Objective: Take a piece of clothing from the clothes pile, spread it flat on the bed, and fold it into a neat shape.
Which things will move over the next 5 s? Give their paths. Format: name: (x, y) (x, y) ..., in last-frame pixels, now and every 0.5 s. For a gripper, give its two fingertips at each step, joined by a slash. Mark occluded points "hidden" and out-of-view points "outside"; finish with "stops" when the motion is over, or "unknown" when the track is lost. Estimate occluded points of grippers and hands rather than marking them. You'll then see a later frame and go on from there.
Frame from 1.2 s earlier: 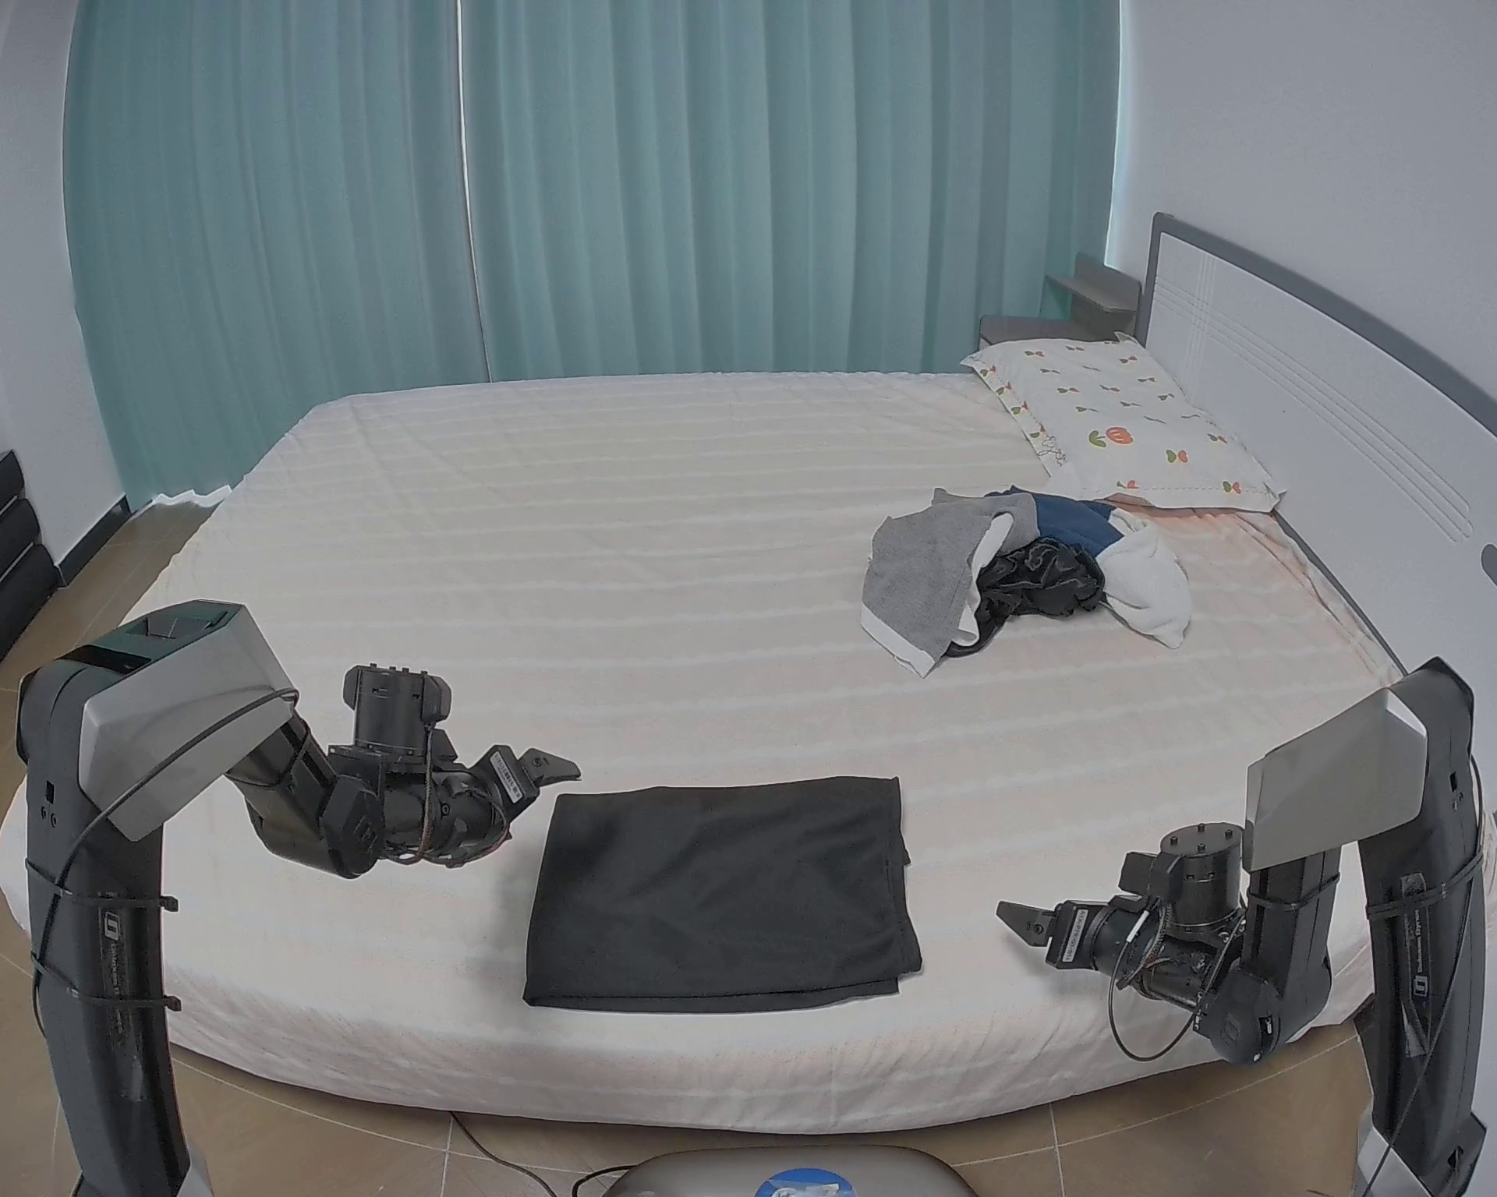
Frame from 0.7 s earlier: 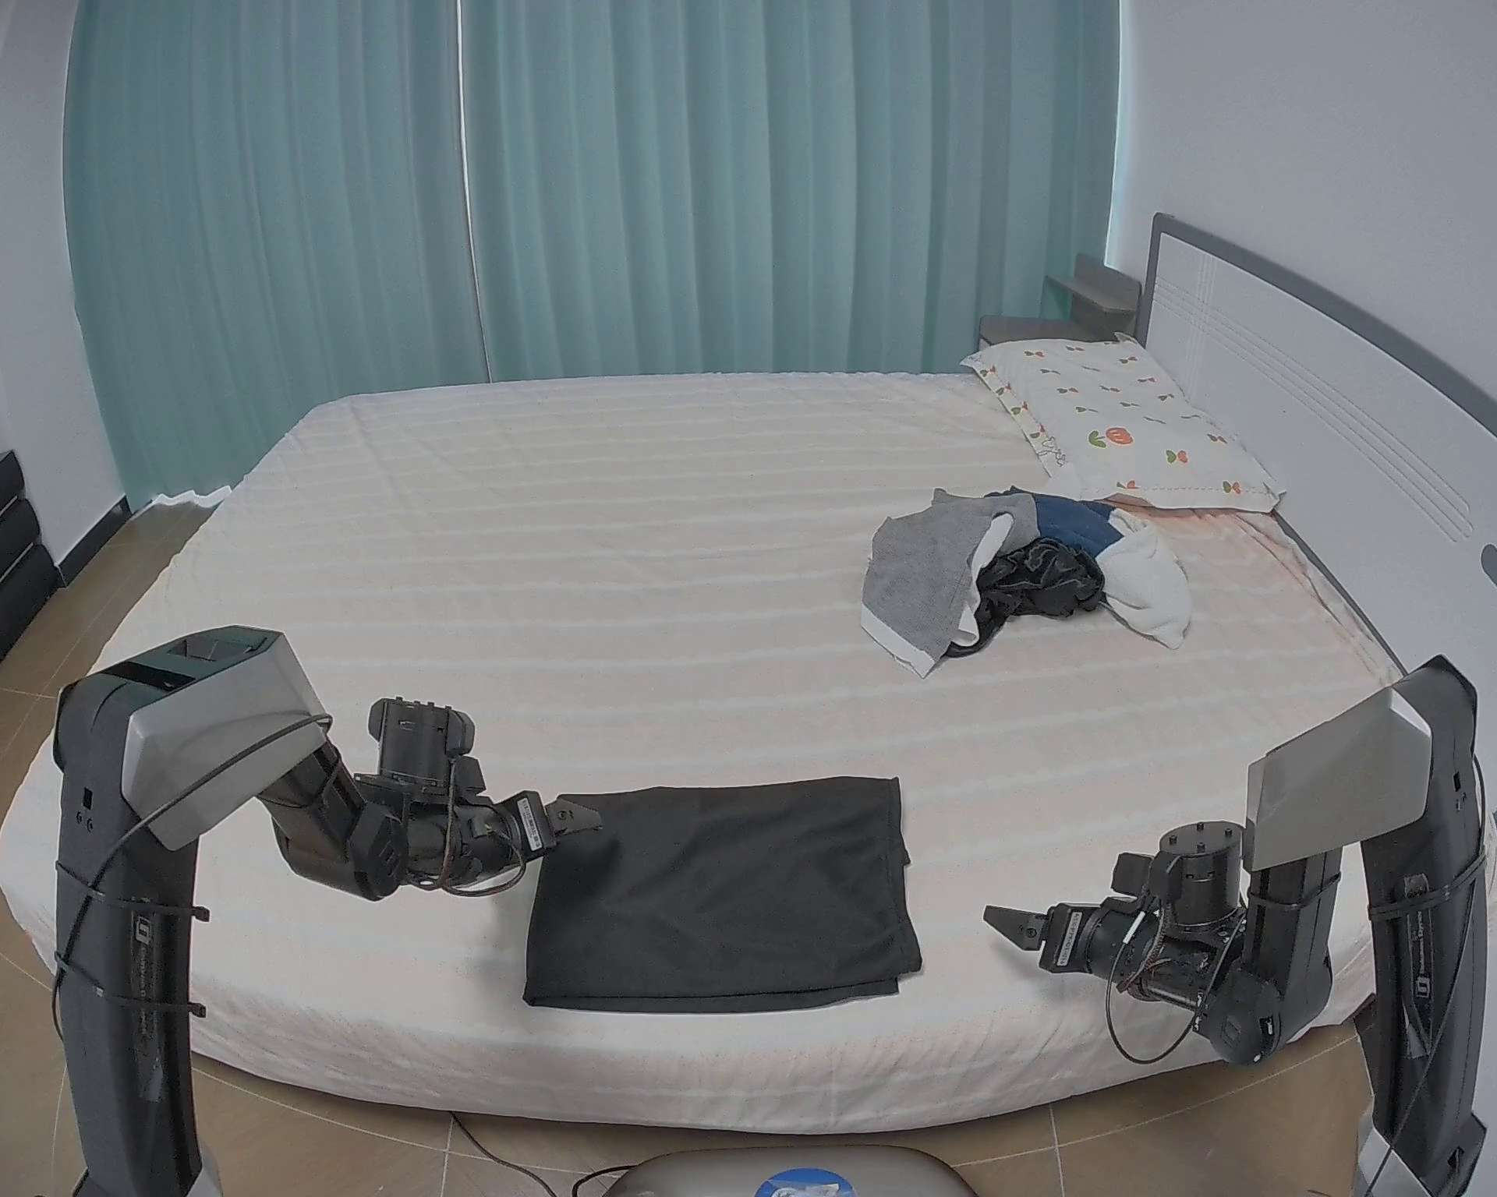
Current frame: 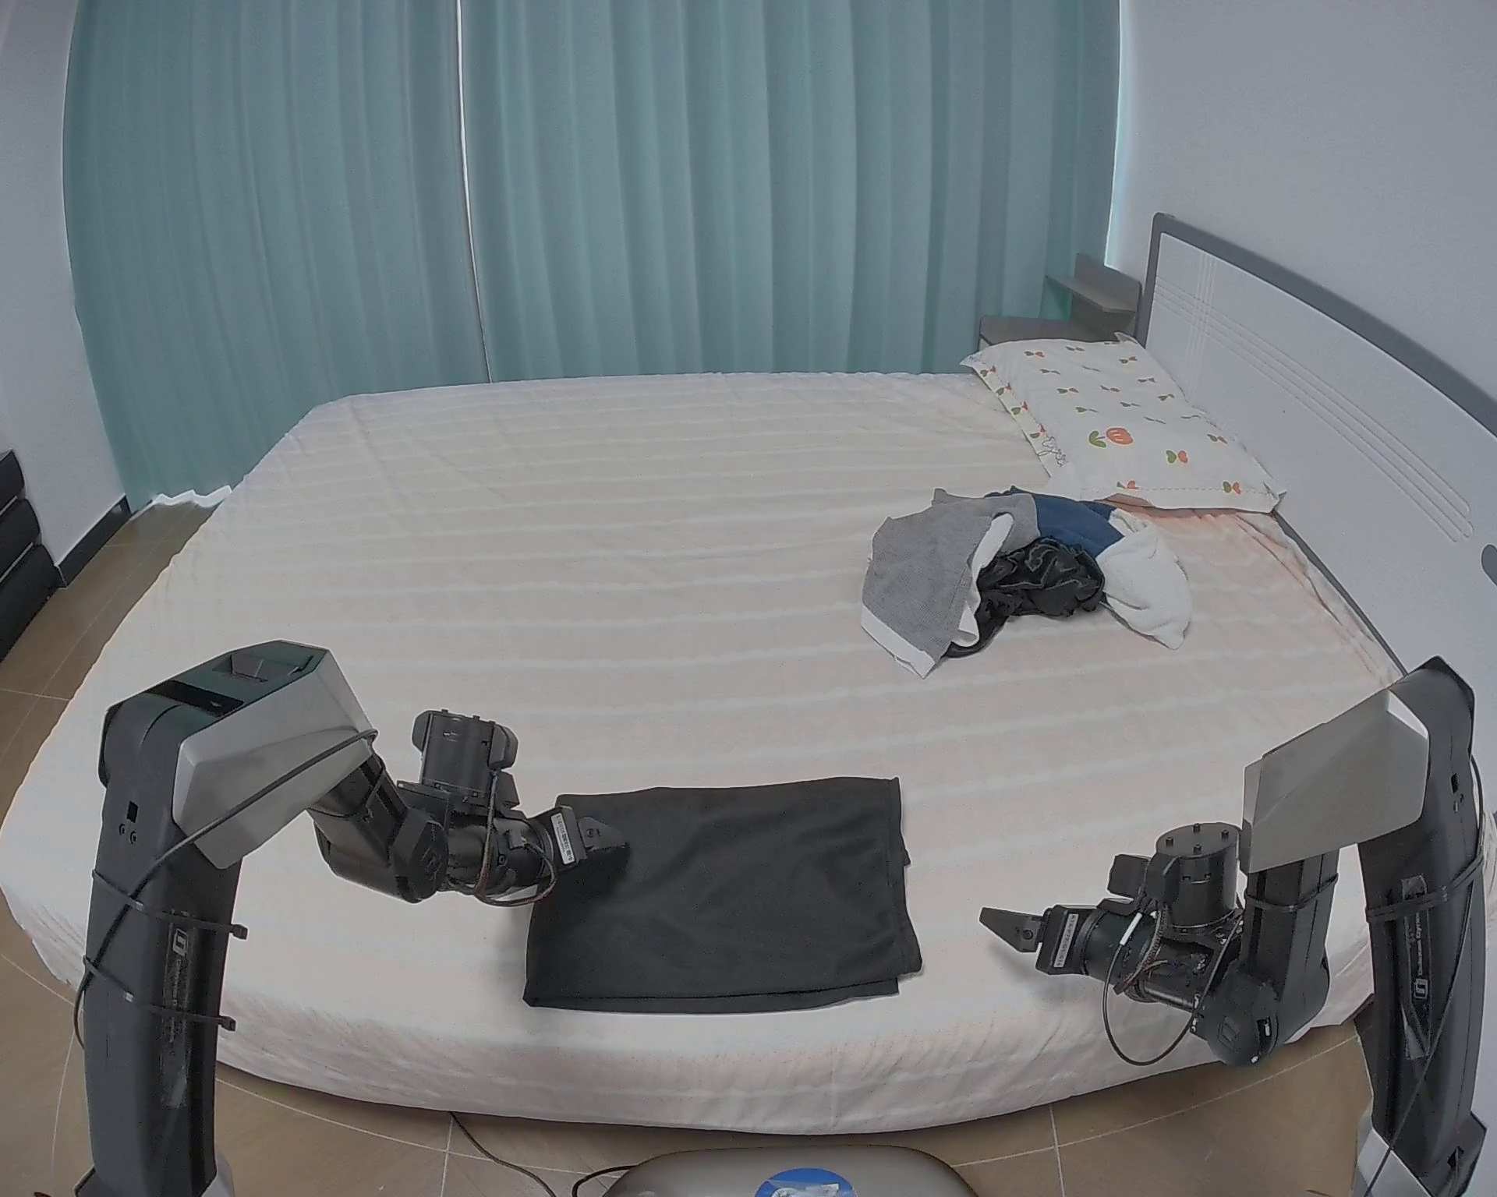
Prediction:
folded black shorts: (721, 898) (719, 899) (717, 900) (716, 900) (717, 903) (714, 907) (707, 910) (701, 913) stops
robot's left gripper: (547, 867)/(619, 840) (573, 860)/(579, 858) (568, 857)/(573, 854) (563, 857)/(568, 854) (559, 859)/(565, 856) (546, 850)/(552, 847) (534, 856)/(539, 853) (528, 855)/(534, 851) (526, 856)/(532, 853) (528, 861)/(534, 857) (479, 875)/(561, 831)

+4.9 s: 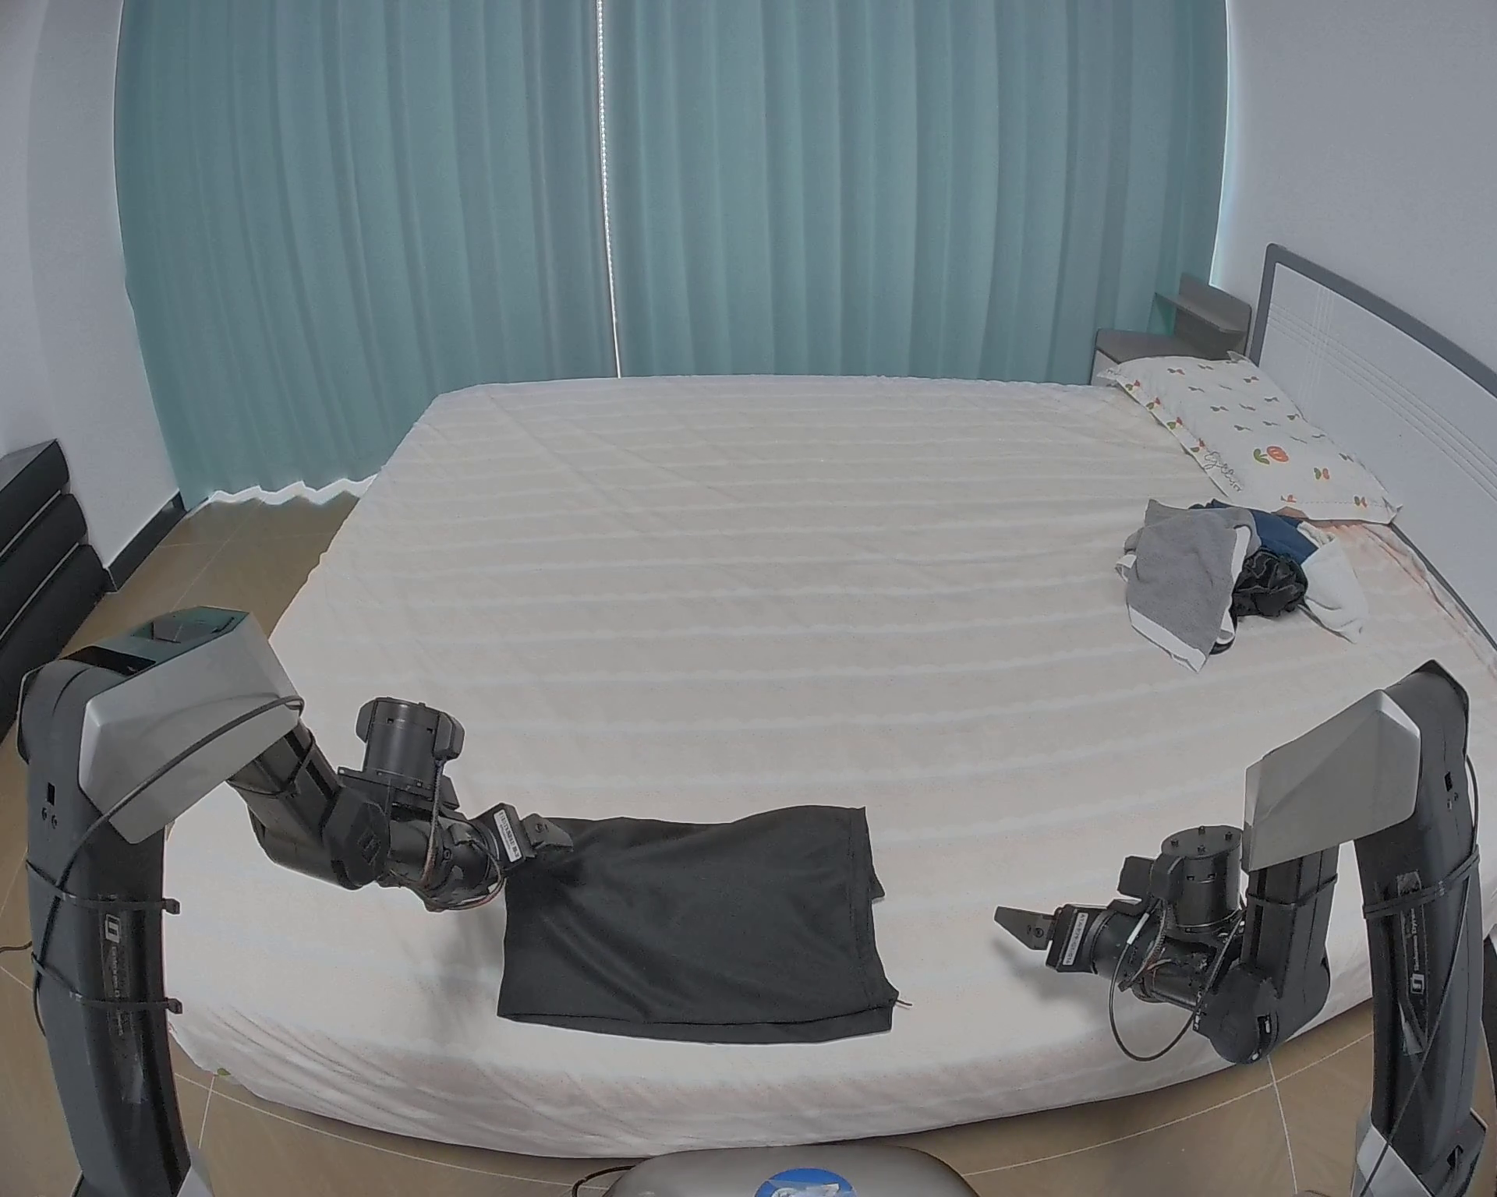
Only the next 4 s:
robot's left gripper: (487, 884)/(567, 842) (424, 800)/(509, 748) (296, 709)/(384, 644) (129, 692)/(215, 638) outside/(70, 776) outside/(25, 928) outside/(79, 987) (55, 989)/(151, 1032) (66, 996)/(164, 1043)
robot's right gripper: (1004, 903)/(1082, 910) (1044, 811)/(1121, 824) (1177, 750)/(1256, 757) (1309, 835)/(1383, 819) (1390, 982)/(1467, 932) (1432, 978)/outside (1432, 980)/outside (1401, 1011)/(1482, 954) (1401, 1012)/(1481, 954)

